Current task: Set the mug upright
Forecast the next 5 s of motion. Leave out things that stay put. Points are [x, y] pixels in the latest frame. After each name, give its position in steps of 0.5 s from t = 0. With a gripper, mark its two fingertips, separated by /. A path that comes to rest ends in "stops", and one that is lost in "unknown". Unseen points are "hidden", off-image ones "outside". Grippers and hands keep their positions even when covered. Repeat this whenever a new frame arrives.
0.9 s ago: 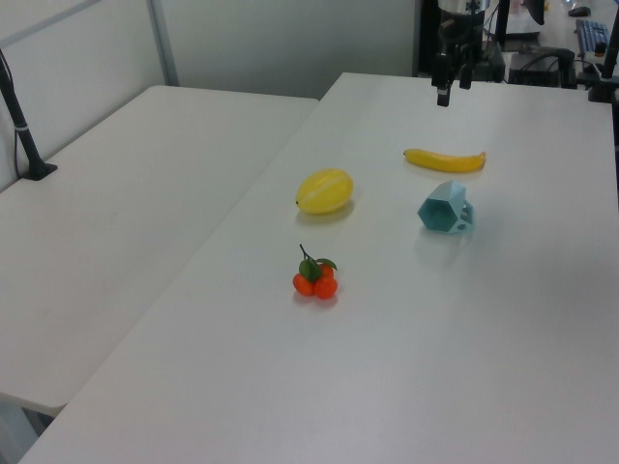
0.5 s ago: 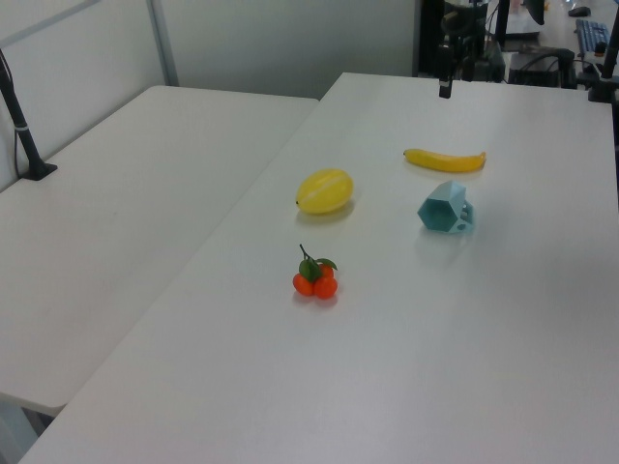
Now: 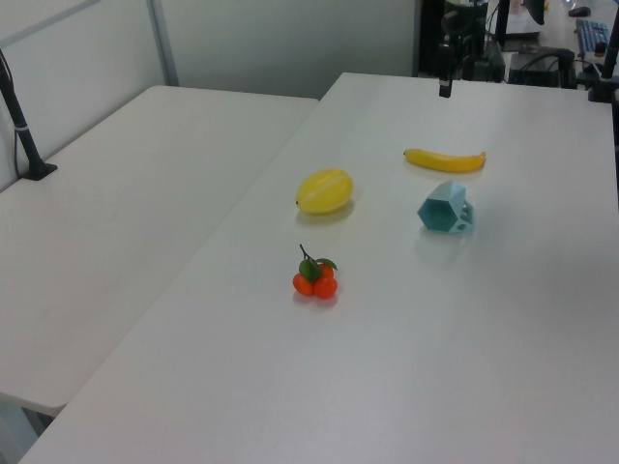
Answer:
light blue hexagonal mug: [445, 208] [445, 208] [445, 208] [445, 208] [445, 208] [446, 206] [435, 198] [420, 179] [417, 176] [418, 183] [415, 194]
gripper: [471, 82]/[451, 97] [468, 85]/[451, 101] [454, 119]/[441, 139] [450, 164]/[440, 194] [454, 180]/[447, 212] [452, 185]/[450, 207] [444, 185]/[444, 188] [432, 166]/[431, 169] [431, 171]/[430, 172] [431, 172]/[430, 173] [438, 164]/[424, 177]

